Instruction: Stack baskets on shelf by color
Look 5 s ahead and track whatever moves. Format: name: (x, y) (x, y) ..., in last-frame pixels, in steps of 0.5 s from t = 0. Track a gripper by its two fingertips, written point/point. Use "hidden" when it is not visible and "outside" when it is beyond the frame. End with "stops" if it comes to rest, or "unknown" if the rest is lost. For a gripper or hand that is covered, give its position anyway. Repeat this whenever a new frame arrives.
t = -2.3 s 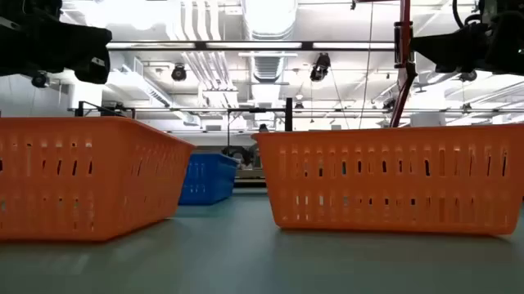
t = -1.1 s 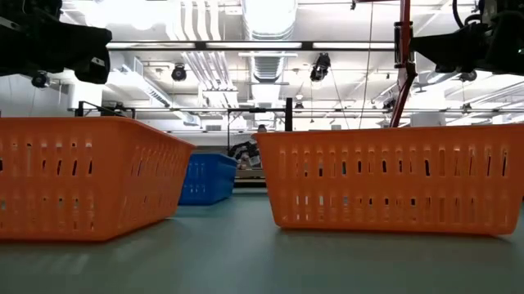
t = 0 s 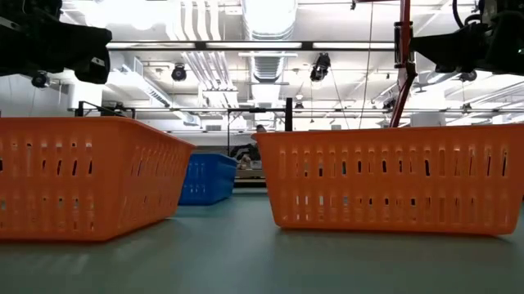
robot's left gripper: (111, 47)/(111, 47) (111, 47)/(111, 47) (104, 2)/(104, 2) outside outside outside outside outside outside outside outside
robot's right gripper: (402, 66)/(401, 67) (402, 66)/(401, 67) (403, 60)/(403, 62) (403, 62)/(402, 63) (405, 47)/(404, 49) (408, 20)/(408, 21) outside outside outside outside (213, 40)/(213, 41)

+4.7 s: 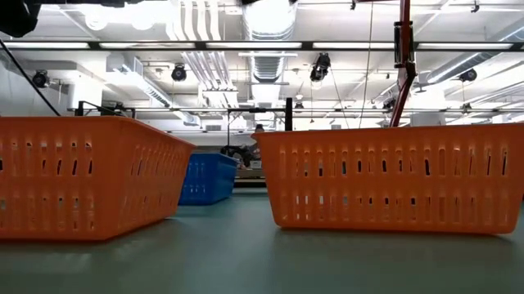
blue plastic basket: (198, 179) (198, 179) (198, 179) (198, 179) (198, 179) (192, 160) (180, 95) (203, 122) (212, 145) (216, 154) (216, 154)
robot's left gripper: outside outside outside outside outside outside outside outside outside outside (194, 2)/(194, 2)
robot's right gripper: (235, 16)/(235, 17) (202, 40)/(203, 42) (167, 63)/(176, 68) (162, 118)/(171, 124) (167, 176)/(175, 177) (173, 161)/(173, 161) (177, 80)/(177, 80) (198, 123)/(198, 123) (204, 142)/(206, 140) (224, 95)/(228, 95) (277, 84)/(277, 84)

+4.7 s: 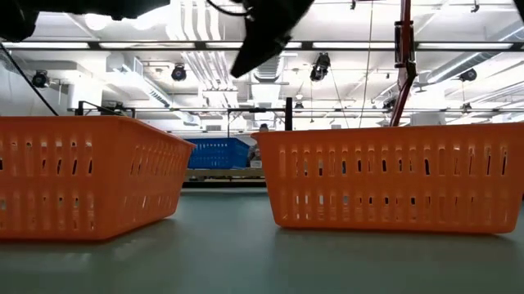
blue plastic basket: (216, 154) (216, 154) (216, 154) (213, 154) (209, 154) (189, 154) (170, 155) (170, 155) hidden hidden hidden
robot's left gripper: (171, 1)/(171, 1) (211, 19)/(211, 19) (204, 78)/(204, 78) (211, 127)/(211, 127) (205, 153)/(205, 153) (164, 149)/(164, 149) (160, 144)/(160, 144) (119, 141)/(119, 141) (143, 128)/(143, 128) (185, 143)/(185, 143) (174, 143)/(174, 143)
robot's right gripper: (235, 80)/(237, 81) (293, 81)/(293, 81) (294, 56)/(294, 56) (306, 54)/(306, 54) (308, 56)/(308, 56) (310, 60)/(309, 60) (310, 60)/(310, 60) (311, 63)/(311, 63) stops

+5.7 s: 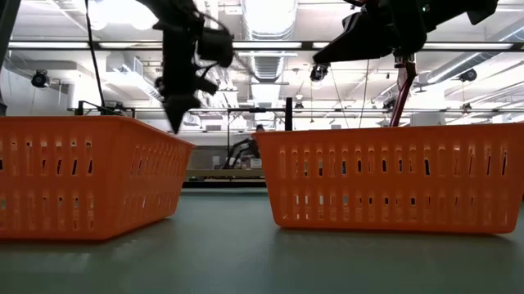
robot's left gripper: (179, 132)/(179, 132) (175, 148)/(175, 148) (166, 149)/(166, 149) (169, 137)/(169, 137) (107, 126)/(107, 126) (81, 132)/(87, 134) (87, 155)/(101, 159) (97, 165)/(109, 172) (100, 168)/(106, 173) (77, 167)/(77, 168) (114, 33)/(114, 33)
robot's right gripper: (312, 66)/(312, 66) (311, 62)/(310, 62) (311, 62)/(310, 62) (310, 61)/(310, 61) (309, 58)/(308, 57) (308, 54)/(307, 53) (308, 54)/(307, 54) (308, 56)/(308, 55) (308, 55)/(308, 55) (313, 66)/(312, 65) (323, 72)/(322, 72)

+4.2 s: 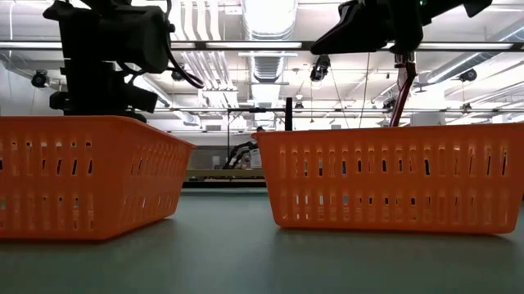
black plastic basket: hidden hidden (193, 60) (197, 98) (199, 140) (199, 148) (195, 151) (197, 155) stops
robot's left gripper: (100, 171)/(102, 172) (66, 127)/(66, 127) (157, 25)/(157, 25) (199, 91)/(199, 91) (189, 138)/(189, 138) (186, 142)/(186, 142) (187, 142)/(186, 143) (195, 123)/(194, 124) (195, 137)/(195, 137) (192, 138)/(192, 138) (192, 139)/(192, 139)
robot's right gripper: (309, 58)/(309, 57) (316, 71)/(315, 71) (335, 65)/(334, 65) (354, 48)/(352, 49) stops

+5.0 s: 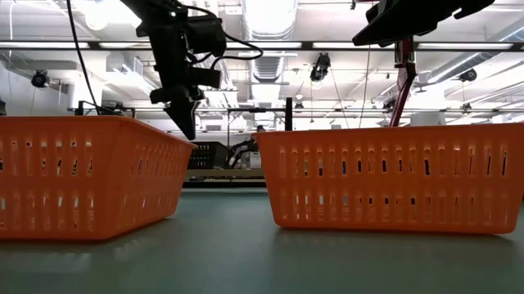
orange plastic basket: (393, 179) (393, 179) (393, 179) (393, 179) (393, 179) (393, 179) (393, 179) (390, 178) (342, 134) (272, 61) (227, 49)
robot's left gripper: (192, 139)/(192, 139) (198, 129)/(198, 129) (192, 142)/(192, 142) (197, 135)/(197, 135) (227, 66)/(227, 65) (220, 11)/(220, 11) (220, 5)/(220, 5) (220, 4)/(220, 4) (220, 9)/(220, 8) (195, 0)/(195, 0) outside
robot's right gripper: (354, 49)/(352, 49) (355, 50)/(353, 51) (355, 51)/(354, 52) (356, 52)/(354, 52) (355, 52)/(354, 52) (350, 20)/(337, 28) (471, 54)/(427, 64) (513, 164)/(463, 158) (477, 174)/(475, 174) (304, 53)/(303, 53) (238, 48)/(238, 48)

